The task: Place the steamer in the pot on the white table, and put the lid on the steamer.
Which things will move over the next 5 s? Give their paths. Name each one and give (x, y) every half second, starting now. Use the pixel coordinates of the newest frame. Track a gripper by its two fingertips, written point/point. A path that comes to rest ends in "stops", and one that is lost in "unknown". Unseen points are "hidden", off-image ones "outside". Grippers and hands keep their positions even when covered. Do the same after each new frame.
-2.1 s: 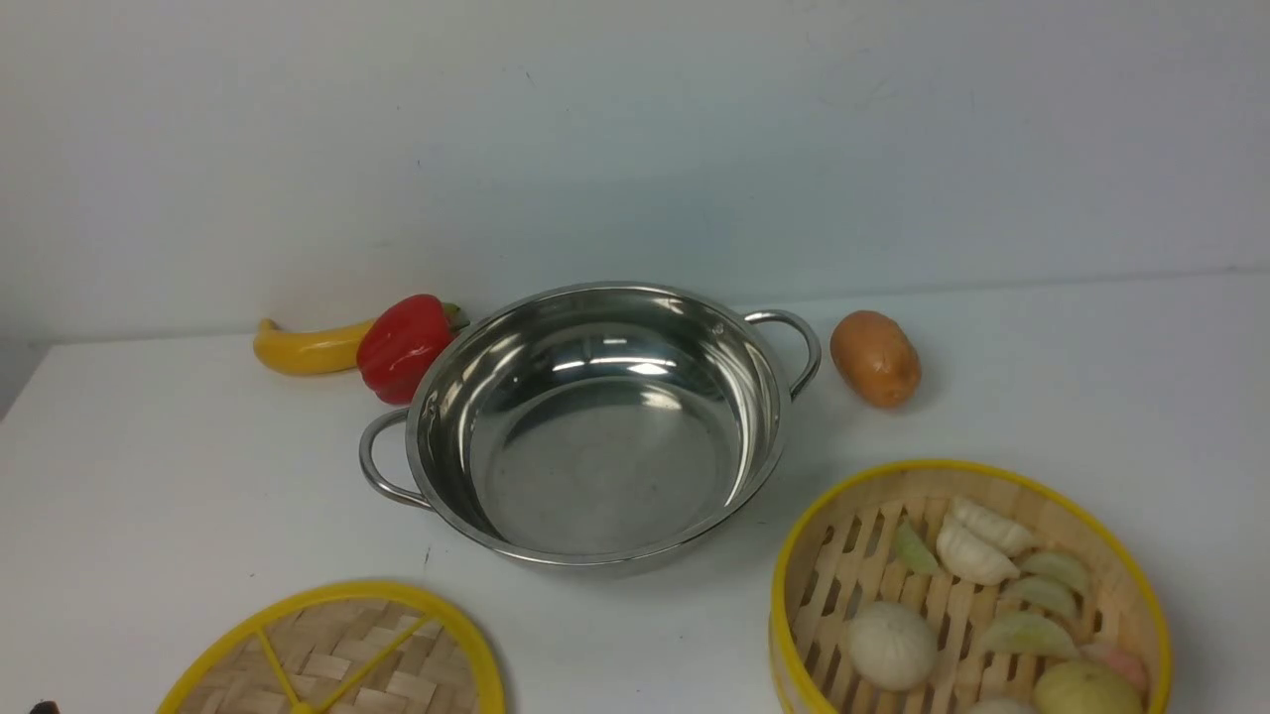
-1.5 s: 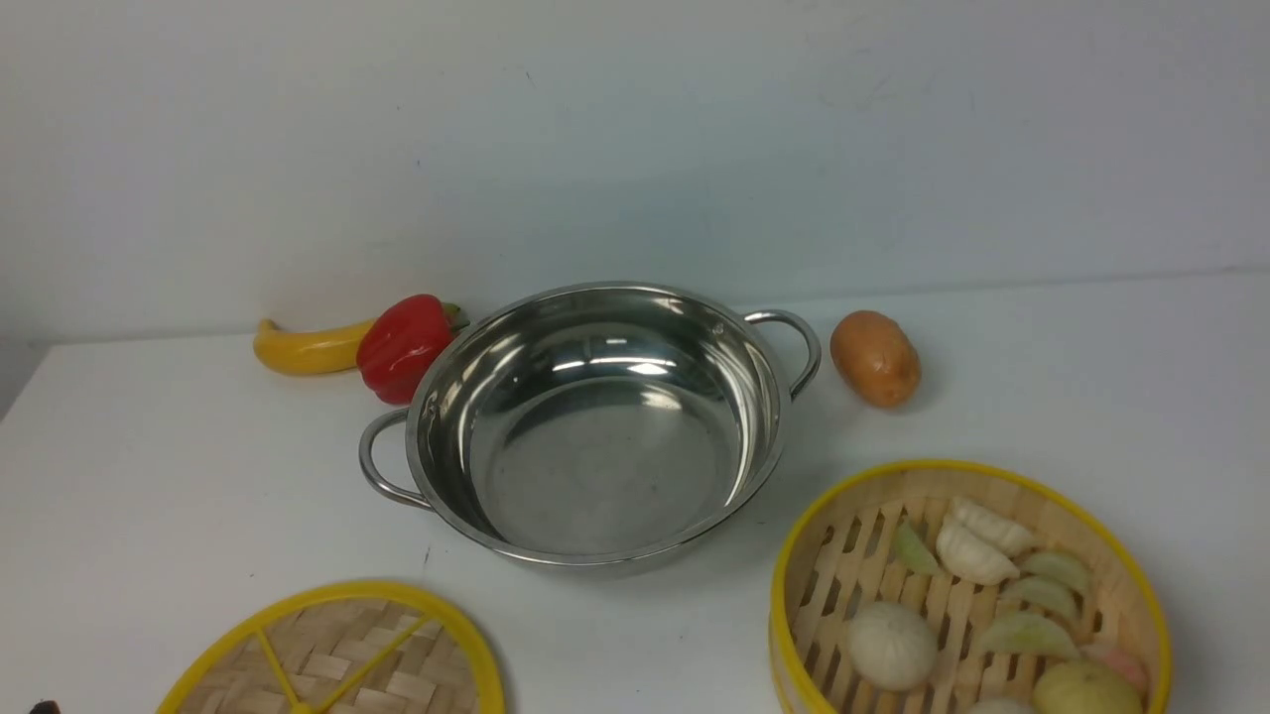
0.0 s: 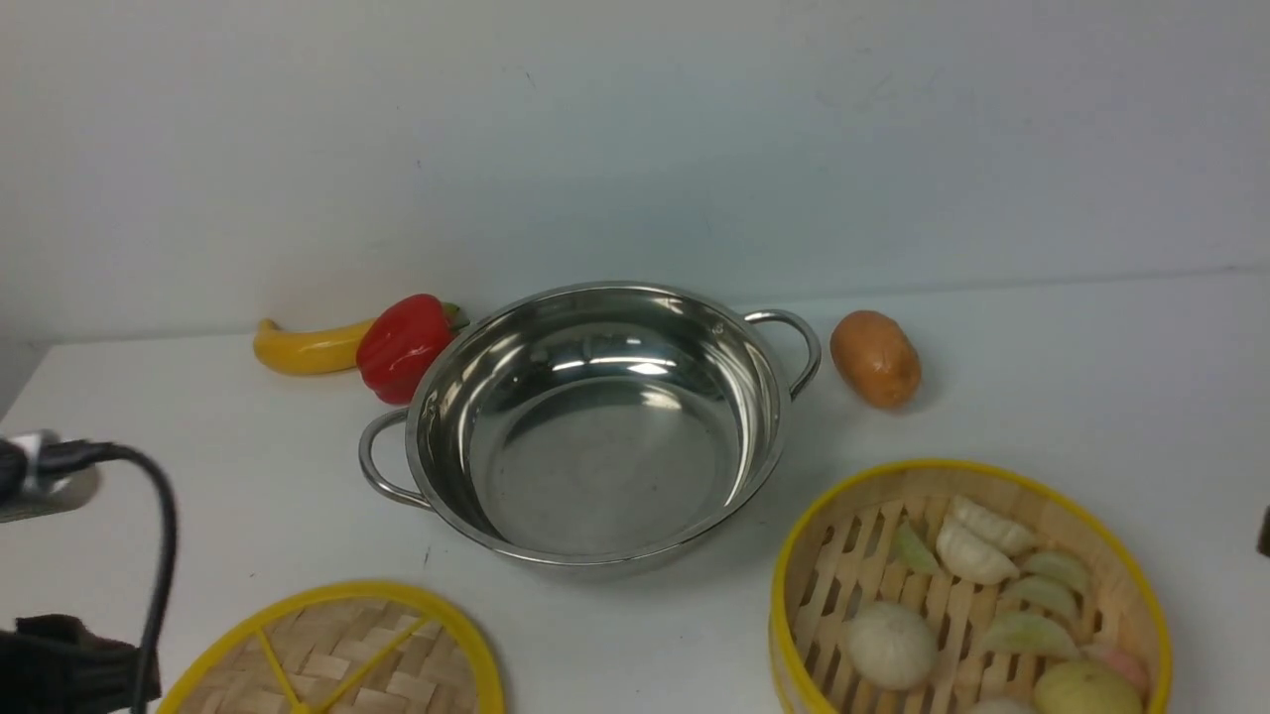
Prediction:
bamboo steamer with food: (968, 629) (968, 629) (974, 629) (1008, 450) (691, 307) (590, 370) (598, 413) (595, 420) stops
yellow-rimmed woven lid: (320, 712) (320, 712) (320, 712) (320, 712) (320, 712) (320, 712) (320, 712) (320, 712) (320, 712) (292, 572) (438, 413)
robot's left gripper: (66, 646)/(123, 632) (169, 678)/(218, 672) (172, 666)/(220, 660) (173, 665)/(221, 659) (170, 665)/(217, 660) (171, 664)/(219, 659) (171, 657)/(219, 651) (210, 648)/(255, 641) (280, 703)/(320, 695) (181, 624)/(205, 624) (498, 324)/(517, 330)
robot's right gripper: outside (1160, 558)/(1204, 563) (1124, 623)/(1153, 625) (1168, 440)/(1177, 439) (761, 245)/(768, 243) (720, 356)/(726, 354) (706, 376)/(726, 371) (693, 276)/(759, 263) outside outside outside

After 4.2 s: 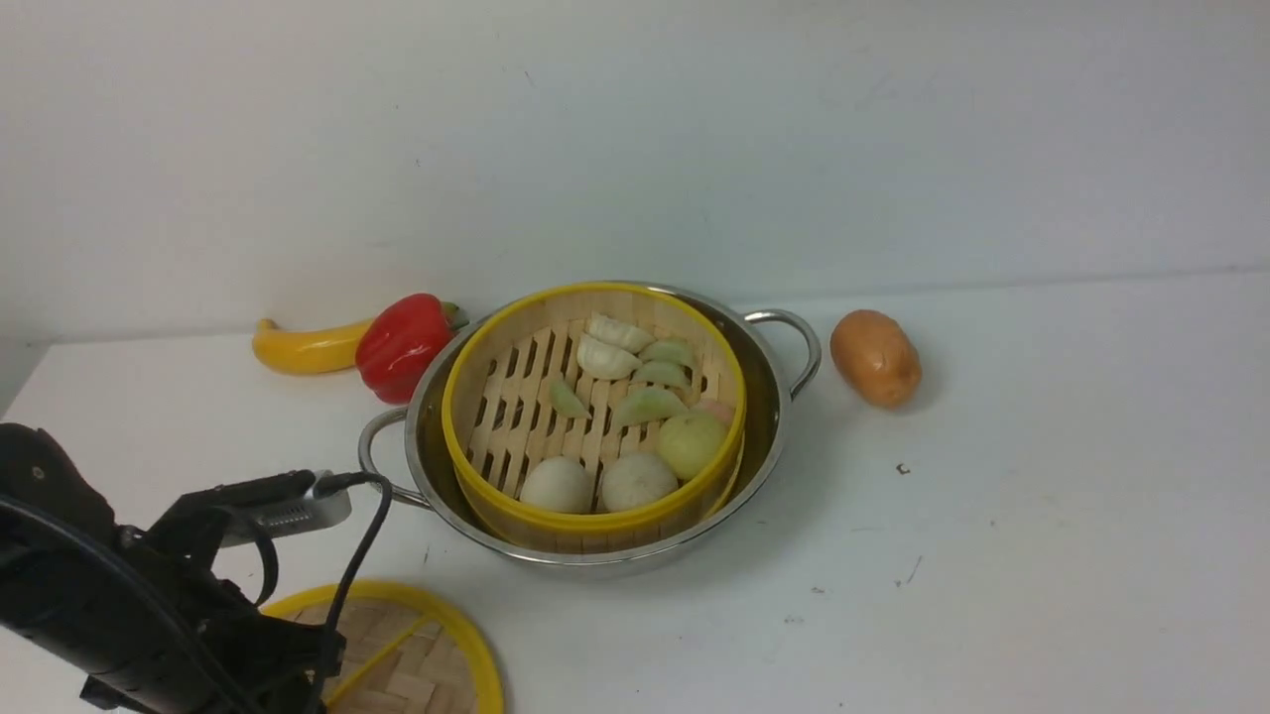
yellow-rimmed woven lid: (320, 712) (274, 478) (548, 369) (563, 379) (579, 389) (591, 397) stops
robot's left gripper: (295, 707)/(318, 702) (250, 425)/(274, 428) (548, 315)/(566, 323) (580, 331)/(597, 338) (598, 340)/(615, 348) (599, 347)/(616, 355) (598, 348)/(615, 356) (546, 249)/(625, 287) outside (381, 333)/(381, 333) (260, 307)/(261, 308)

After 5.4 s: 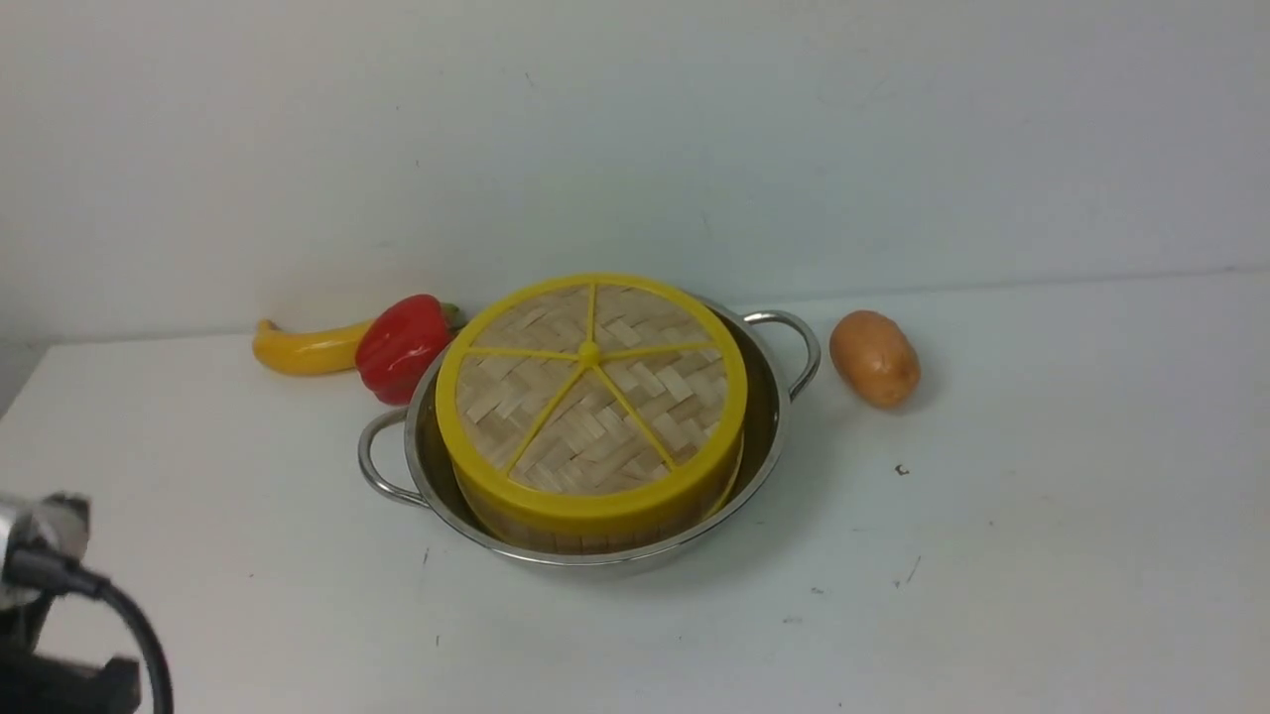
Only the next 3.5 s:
robot's left gripper: (75, 484)/(81, 485) outside outside outside outside stops

